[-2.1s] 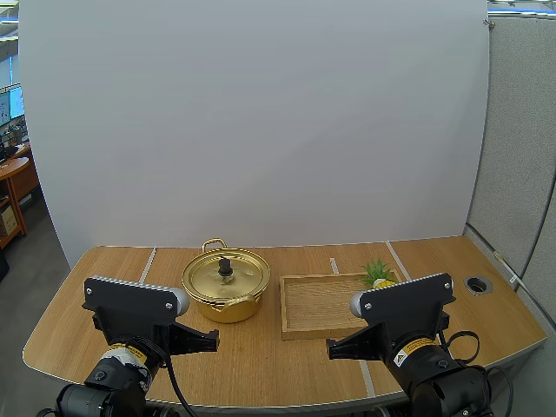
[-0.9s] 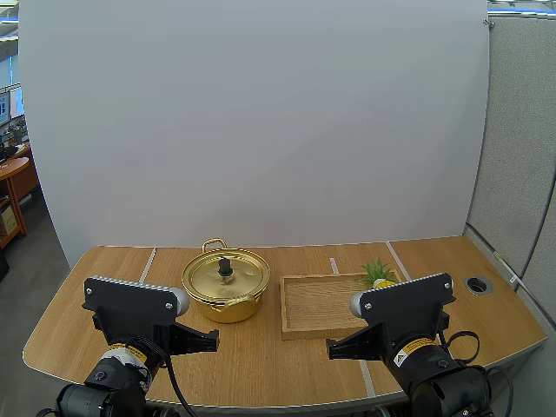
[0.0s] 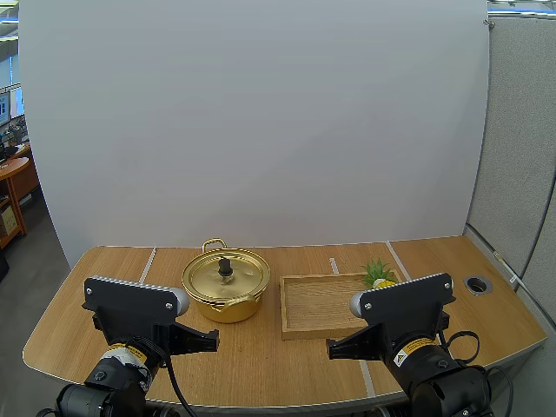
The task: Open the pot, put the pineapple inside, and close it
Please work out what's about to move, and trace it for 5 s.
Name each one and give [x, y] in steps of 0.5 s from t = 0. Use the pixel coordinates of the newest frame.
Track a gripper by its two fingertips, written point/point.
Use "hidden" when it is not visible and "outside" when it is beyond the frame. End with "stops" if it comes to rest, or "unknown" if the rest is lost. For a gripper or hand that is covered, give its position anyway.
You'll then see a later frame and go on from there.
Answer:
robot's left gripper: [174, 295]/[174, 295] [174, 295]/[174, 295] [171, 283]/[171, 283] [147, 204]/[147, 204] [127, 193]/[127, 193] [147, 204]/[147, 204] [178, 210]/[178, 210] [189, 228]/[194, 229] [185, 222]/[221, 239] [202, 218]/[232, 236] [218, 237]/[244, 252]
robot's right gripper: [375, 309]/[375, 309] [375, 309]/[375, 309] [376, 306]/[376, 306] [395, 231]/[395, 231] [434, 208]/[434, 208] [421, 221]/[421, 221] [396, 239]/[396, 239] [388, 244]/[407, 241] [372, 247]/[423, 239] stops

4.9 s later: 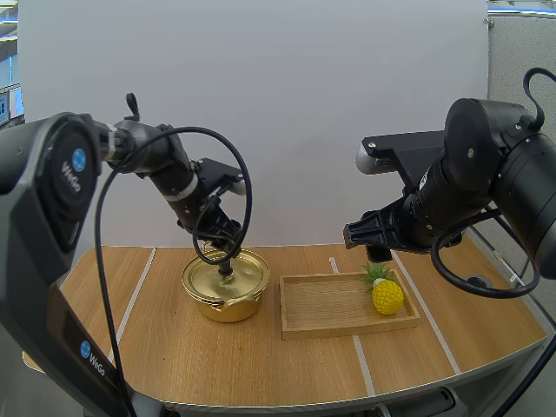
gold pot lid with black knob: [226, 275] [226, 275] [226, 275] [223, 260] [214, 185] [196, 63] [173, 0] hidden hidden hidden hidden
robot's left gripper: [213, 232]/[240, 247] [218, 249]/[243, 264] [219, 254]/[243, 267] [227, 257]/[236, 262] [219, 158]/[230, 164] [190, 15]/[205, 23] outside outside stops
robot's right gripper: [372, 247]/[423, 239] [372, 247]/[423, 239] [372, 247]/[423, 239] [372, 247]/[423, 239] [372, 247]/[423, 239] [372, 247]/[423, 239] [375, 244]/[425, 235] [382, 246]/[428, 238] [401, 254]/[443, 249] [395, 266]/[432, 256] [383, 282]/[416, 273]

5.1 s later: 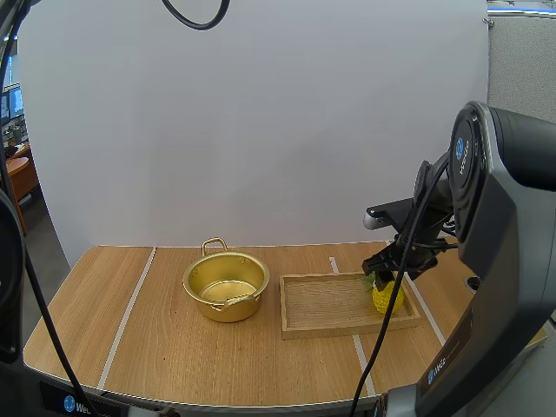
yellow toy pineapple: [384, 289] [384, 289] [384, 289] [384, 289] [384, 289] [378, 262] [303, 248] [247, 245] [229, 254] [227, 265] [228, 275]
robot's right gripper: [381, 284]/[415, 275] [377, 291]/[410, 283] [370, 301]/[401, 292] [369, 303]/[401, 295] [371, 306]/[398, 299] [370, 298]/[398, 291] [286, 256]/[314, 241] [224, 260]/[252, 242] [216, 270]/[241, 254] [218, 287]/[242, 271] [220, 302]/[243, 287]

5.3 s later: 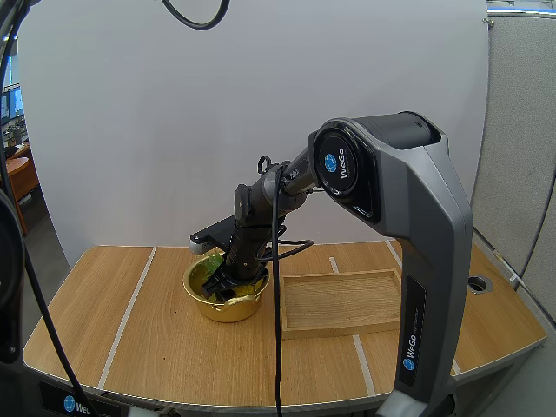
gold pot lid with black knob: hidden hidden hidden hidden hidden hidden hidden hidden hidden [174, 60] [196, 182]
robot's left gripper: outside outside outside outside outside outside outside outside outside [174, 25]/[189, 33] [204, 167]/[215, 173]
robot's right gripper: [220, 303]/[243, 287] [216, 291]/[243, 273] [213, 239]/[245, 220] [231, 211]/[270, 190] [286, 246]/[328, 217] [318, 301]/[360, 269] [343, 296]/[344, 296] stops

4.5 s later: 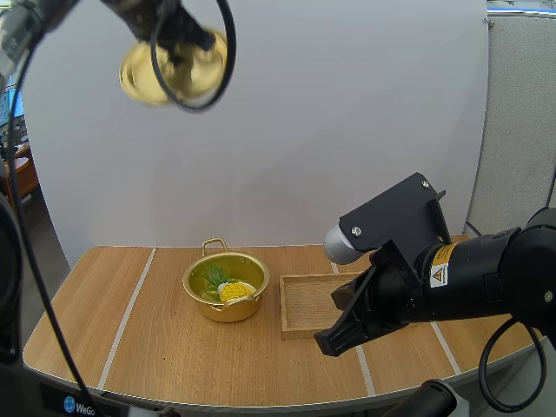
gold pot lid with black knob: [175, 67] [198, 186] [215, 231] [220, 250] [223, 263] [222, 268] [222, 271] [223, 273] stops
robot's left gripper: [176, 37]/[190, 44] [206, 172]/[217, 177] [220, 221]/[230, 225] [225, 244]/[234, 249] [226, 248]/[235, 253] [225, 247]/[235, 252] [225, 252]/[234, 257] [226, 254]/[235, 259] [231, 256]/[240, 261] stops

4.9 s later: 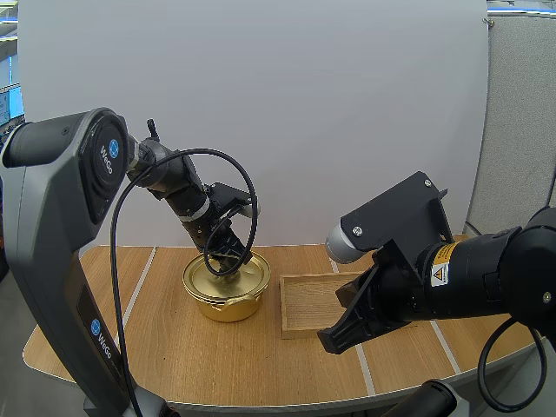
robot's left gripper: [231, 259]/[241, 264] [228, 254]/[253, 267] [221, 180]/[250, 198] [203, 124]/[241, 154] [184, 127]/[233, 161] [198, 214]/[199, 215] [193, 254]/[193, 254] [172, 214]/[172, 214] [149, 195]/[149, 195] [162, 237]/[162, 237] [161, 260]/[161, 260]
robot's right gripper: [347, 292]/[347, 292] [347, 292]/[347, 292] [347, 292]/[347, 292] [348, 291]/[348, 291] [348, 291]/[348, 291] [349, 291]/[349, 291] [369, 279]/[369, 279] [385, 256]/[385, 256] [386, 194]/[386, 194] [371, 251]/[371, 251] [382, 269]/[382, 269]

